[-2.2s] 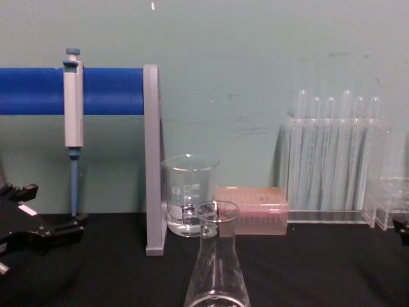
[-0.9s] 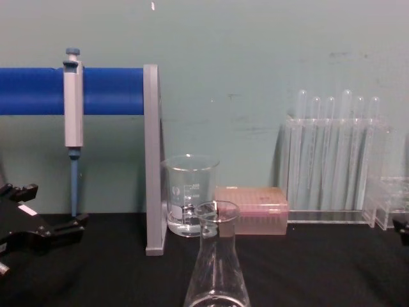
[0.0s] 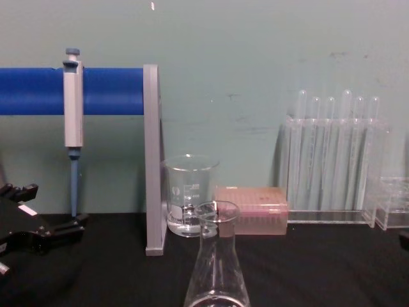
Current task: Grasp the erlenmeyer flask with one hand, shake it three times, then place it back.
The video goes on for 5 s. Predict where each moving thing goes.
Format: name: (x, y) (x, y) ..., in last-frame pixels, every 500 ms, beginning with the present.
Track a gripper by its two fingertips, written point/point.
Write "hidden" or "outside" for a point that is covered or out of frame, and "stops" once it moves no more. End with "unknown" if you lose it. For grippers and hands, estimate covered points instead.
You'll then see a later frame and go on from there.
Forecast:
robot's right gripper: (406, 238)/outside (389, 250)/outside (333, 249)/(368, 213) (290, 254)/(321, 214) (254, 264)/(283, 222) (233, 256)/(263, 218) (210, 252)/(240, 215) (196, 247)/(227, 212) (191, 245)/(222, 210) stops

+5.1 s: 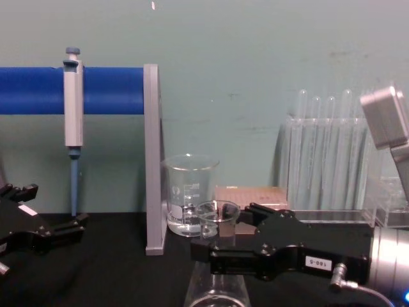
glass erlenmeyer flask: (217, 271) (218, 271) (218, 271) (217, 269) (207, 236) (207, 209) (207, 203) (206, 202) (222, 199) (306, 184) (360, 175)
robot's right gripper: (192, 244)/(224, 209) (197, 236)/(217, 215) (201, 233)/(215, 218) (201, 233)/(215, 218) (192, 186)/(207, 171) (195, 151)/(210, 138) (196, 149)/(211, 137) (170, 157)/(186, 143) (209, 142)/(226, 130) (326, 125)/(347, 115) (366, 123)/(388, 113)

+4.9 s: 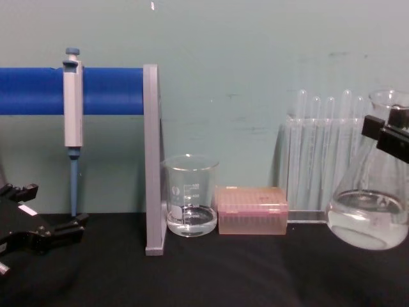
glass erlenmeyer flask: (374, 173) (306, 182) (206, 207) (217, 202) (311, 185) (346, 181) (273, 191) (209, 203) (192, 209) (191, 219) (195, 237)
robot's right gripper: (371, 122)/(393, 113) (298, 131)/(319, 121) (196, 149)/(217, 137) (209, 145)/(231, 135) (320, 129)/(345, 121) (357, 128)/(382, 121) (255, 140)/(278, 131) (189, 150)/(211, 140) (178, 154)/(200, 144) (174, 165)/(195, 153) (178, 187)/(198, 173)

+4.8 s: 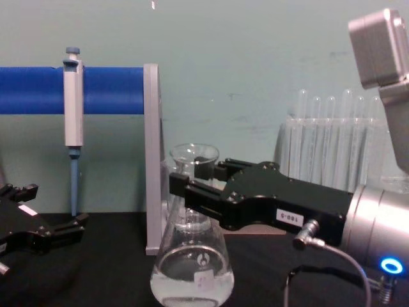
glass erlenmeyer flask: (193, 230) (199, 248) (202, 258) (203, 265) (203, 270) (204, 273) stops
robot's right gripper: (175, 178)/(195, 165) (180, 200)/(200, 186) (184, 214)/(203, 200) (185, 224)/(204, 209) (184, 232)/(202, 217) (185, 237)/(204, 222) (187, 237)/(205, 222) (187, 237)/(205, 222) (187, 237)/(205, 222) (178, 245)/(212, 218) (175, 248)/(216, 215)

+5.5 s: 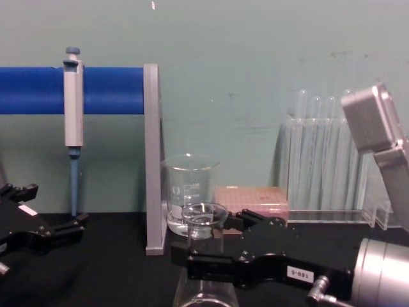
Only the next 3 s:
robot's right gripper: (174, 248)/(215, 215) (187, 252)/(228, 220) (222, 268)/(262, 237) (282, 248)/(324, 225) (311, 232)/(358, 214) (320, 231)/(368, 215) (315, 237)/(362, 222)

